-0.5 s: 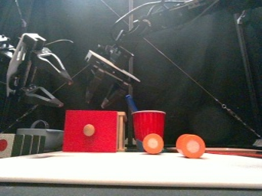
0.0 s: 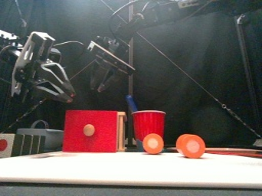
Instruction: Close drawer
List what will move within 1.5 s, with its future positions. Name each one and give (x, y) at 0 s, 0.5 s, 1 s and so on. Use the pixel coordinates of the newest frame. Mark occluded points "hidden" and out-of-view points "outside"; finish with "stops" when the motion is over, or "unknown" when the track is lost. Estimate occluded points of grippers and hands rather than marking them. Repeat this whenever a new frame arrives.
robot's left gripper: (59, 89) (65, 105) (69, 120) (70, 124)
robot's right gripper: (100, 81) (108, 99) (111, 105) (112, 108)

